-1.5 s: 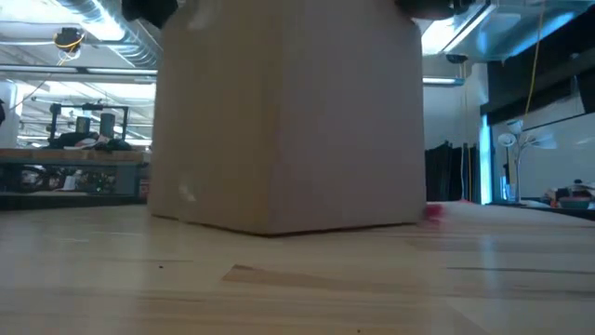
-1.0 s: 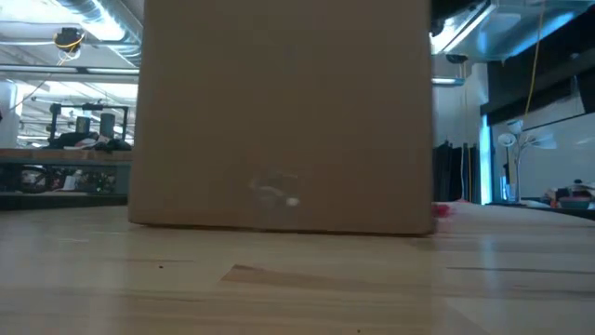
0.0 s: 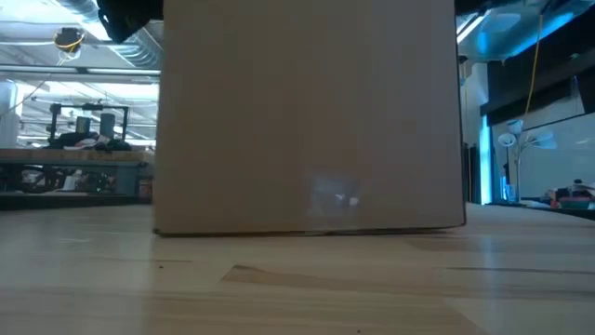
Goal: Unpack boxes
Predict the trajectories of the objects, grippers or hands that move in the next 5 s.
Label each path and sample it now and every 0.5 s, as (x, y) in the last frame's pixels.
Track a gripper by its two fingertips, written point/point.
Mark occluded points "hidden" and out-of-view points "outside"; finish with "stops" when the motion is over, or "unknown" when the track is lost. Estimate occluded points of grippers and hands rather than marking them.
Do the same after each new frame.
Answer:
brown cardboard box: (302, 105) (303, 106) (303, 107) (297, 107) (282, 105) (280, 105) (278, 105) (279, 105) stops
red box cutter: hidden hidden hidden (423, 1) (403, 2) hidden hidden (409, 3) (412, 5) (411, 3) (416, 2)
robot's left gripper: (184, 31)/(181, 10) (206, 27)/(203, 3) outside (192, 44)/(195, 41) (175, 29)/(175, 26) outside outside outside outside outside outside
robot's right gripper: (368, 14)/(371, 22) (359, 8)/(362, 15) outside outside/(387, 0) (367, 10)/(371, 16) outside outside outside outside/(464, 2) outside/(454, 3) outside/(455, 4)

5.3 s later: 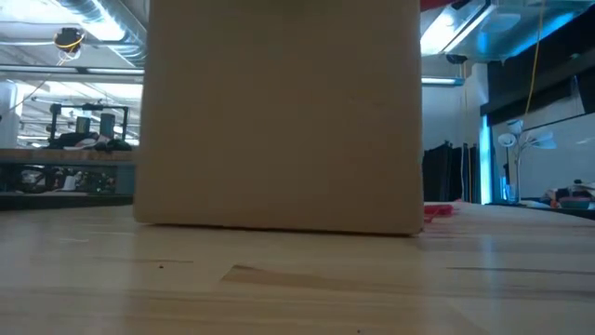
brown cardboard box: (287, 105) (301, 108) (305, 109) (305, 109) (305, 109) (305, 109) (305, 109) (305, 109) (306, 107) (311, 102) (313, 99)
red box cutter: (416, 2) hidden (479, 1) (515, 74) (527, 154) (526, 223) (541, 231) stops
white mesh bag with pink trim: (474, 212) (483, 213) stops
robot's right gripper: outside/(459, 3) outside (498, 17)/(496, 21) (593, 33)/(582, 39) (593, 221)/(581, 217) outside outside outside outside outside outside

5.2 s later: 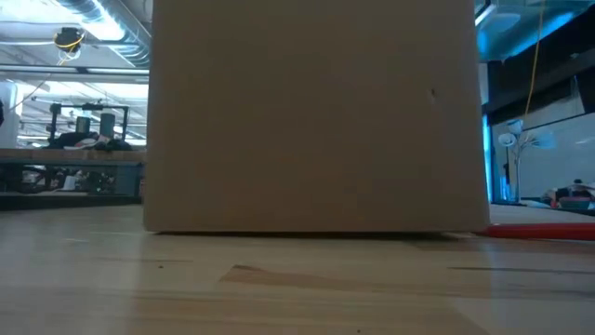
brown cardboard box: (311, 99) (311, 99) (311, 100) (307, 100) (278, 97) (247, 95) (239, 91) (234, 84) (238, 79) (250, 74) (276, 72)
robot's left gripper: outside outside outside outside (264, 33)/(264, 27) (268, 33)/(267, 23) outside outside outside outside outside
robot's right gripper: outside outside outside outside/(413, 10) outside outside outside (349, 11)/(347, 17) (334, 29)/(335, 35) (324, 48)/(328, 53) (328, 57)/(334, 60)

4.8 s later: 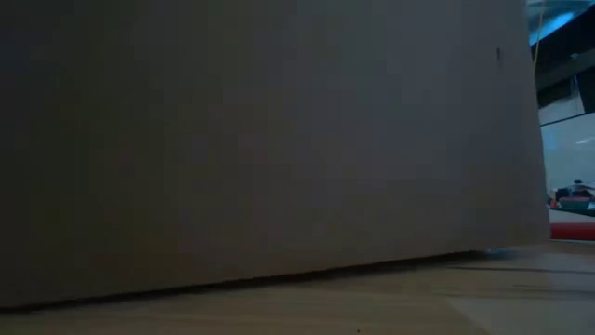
brown cardboard box: (260, 72) (298, 72) (287, 79) (296, 85) (321, 84) (352, 85) (386, 90) (420, 96) (427, 96) (434, 96) (441, 97)
robot's left gripper: outside outside outside outside (248, 12)/outside outside outside (253, 8)/(250, 10) outside outside outside
robot's right gripper: (324, 50)/(329, 55) (326, 52)/(332, 55) (337, 2)/(338, 14) outside outside outside outside outside outside outside outside

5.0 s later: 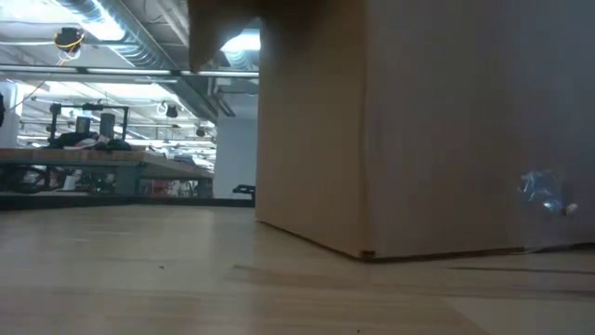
brown cardboard box: (441, 97) (451, 98) (456, 99) (455, 99) (430, 98) (400, 97) (398, 96) (397, 95) (387, 97) (379, 98) (373, 99)
robot's left gripper: outside outside outside outside (281, 2)/outside outside outside outside outside (242, 26)/(241, 19) outside
robot's right gripper: outside outside outside outside (427, 5)/(431, 10) (433, 46)/(435, 51) (440, 26)/(441, 35) outside (404, 39)/(404, 50) outside outside/(309, 1)

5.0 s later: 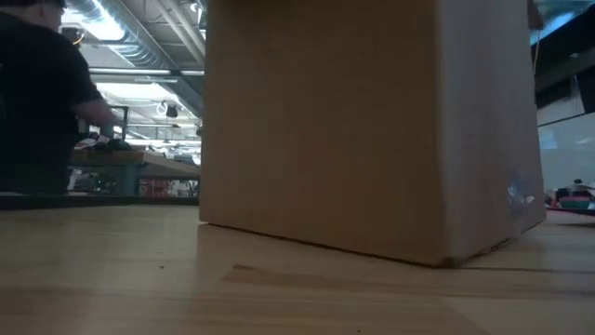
brown cardboard box: (373, 99) (381, 99) (387, 100) (389, 100) (389, 100) (389, 100) (389, 100) (389, 100) (352, 102) (318, 106) (311, 107)
white mesh bag with pink trim: (522, 213) (522, 213) (522, 213) (522, 213) (522, 213) (522, 213) (522, 213) (522, 213) (512, 213) (503, 213) (502, 213)
robot's left gripper: outside outside (260, 31)/(261, 25) (260, 31)/(262, 25) (262, 30)/(263, 24) (268, 15)/(269, 8) outside (358, 8)/outside outside outside outside
robot's right gripper: outside/(309, 1) (283, 39)/(292, 42) outside outside/(348, 17) outside/(352, 17) outside outside outside (509, 22)/(503, 36) (452, 31)/(447, 48) outside

